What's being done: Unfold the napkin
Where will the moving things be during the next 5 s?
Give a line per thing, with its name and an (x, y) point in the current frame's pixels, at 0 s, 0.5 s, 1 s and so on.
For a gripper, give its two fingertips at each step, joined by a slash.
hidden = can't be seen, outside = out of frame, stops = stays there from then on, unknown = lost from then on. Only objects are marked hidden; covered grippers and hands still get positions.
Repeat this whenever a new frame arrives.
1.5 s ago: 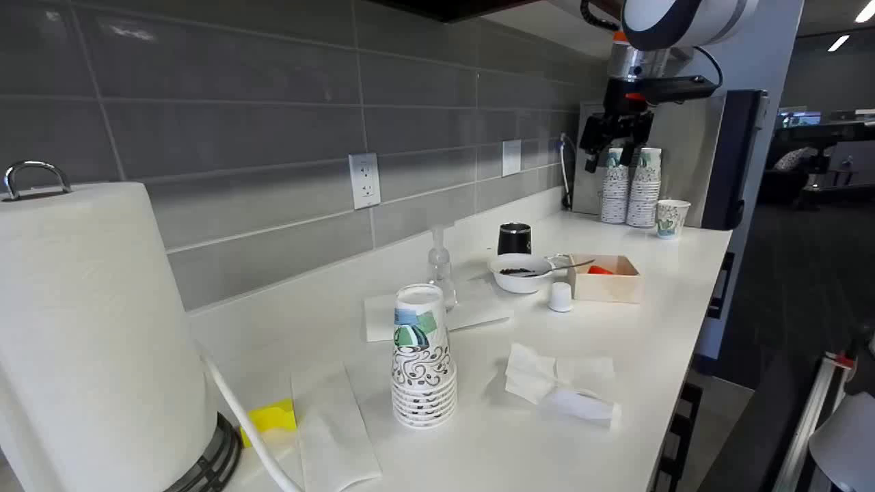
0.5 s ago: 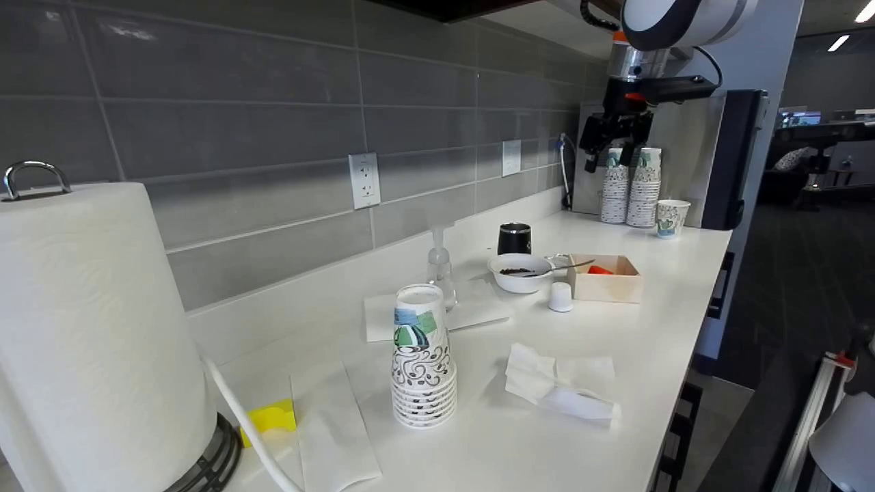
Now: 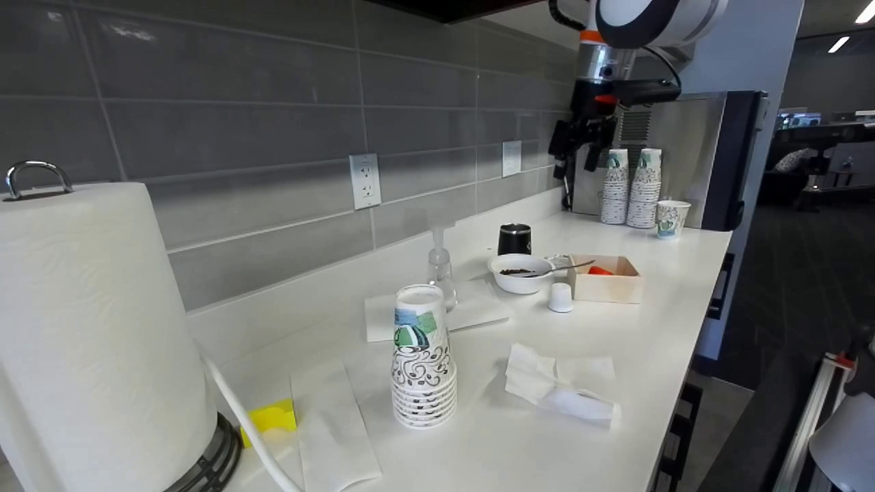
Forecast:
white paper napkin: (562, 384) (562, 384) (562, 384) (562, 384) (562, 384) (562, 384) (560, 383) (557, 382) (554, 380) (529, 380) (500, 380)
gripper: (587, 170)/(560, 178) (541, 185)/(519, 199) (536, 226)/(516, 252) (582, 268)/(560, 310) (601, 294)/(581, 347) (594, 319)/(581, 376) (598, 341)/(589, 399) (593, 356)/(585, 398) (576, 373)/(574, 383) (537, 379)/(537, 380) (513, 370)/(513, 370)

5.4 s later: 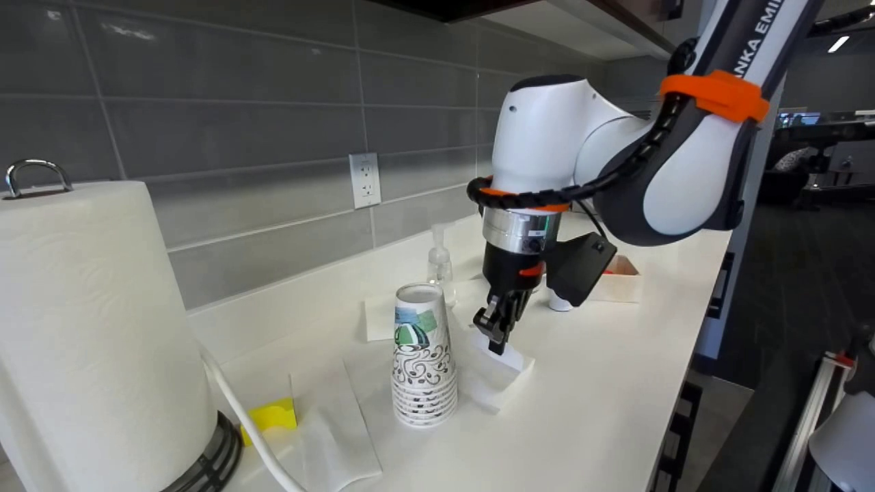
white paper napkin: (488, 370) (483, 354) (485, 328) (495, 316) (502, 313) (508, 316) (514, 319) (527, 320) (540, 315) (541, 313) (542, 308)
gripper: (497, 349)/(496, 350) (495, 332)/(495, 333) (503, 307)/(503, 307) (523, 289)/(523, 289) (523, 285)/(522, 285) (522, 283)/(522, 283) (540, 295)/(540, 295) (561, 305)/(560, 305) (572, 303)/(572, 303) (570, 298)/(570, 298) (571, 292)/(571, 292)

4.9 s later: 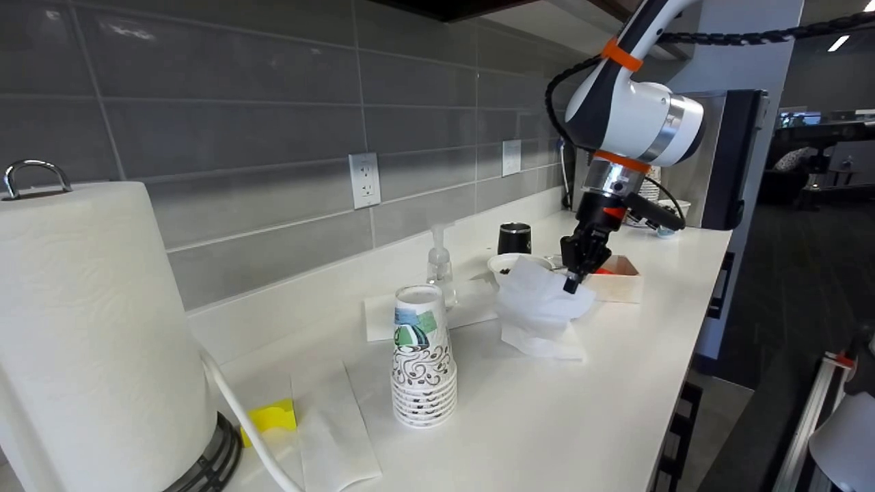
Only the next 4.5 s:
white paper napkin: (541, 309) (543, 305) (537, 302) (525, 300) (514, 298) (484, 297) (478, 309) (490, 329) (501, 344) (505, 350)
gripper: (570, 293)/(570, 293) (574, 287)/(573, 287) (571, 278)/(571, 278) (557, 271)/(557, 271) (528, 267)/(528, 267) (499, 261)/(499, 261) (498, 270)/(498, 269) (519, 299)/(519, 299) (540, 317)/(532, 314) (574, 324)/(549, 318)

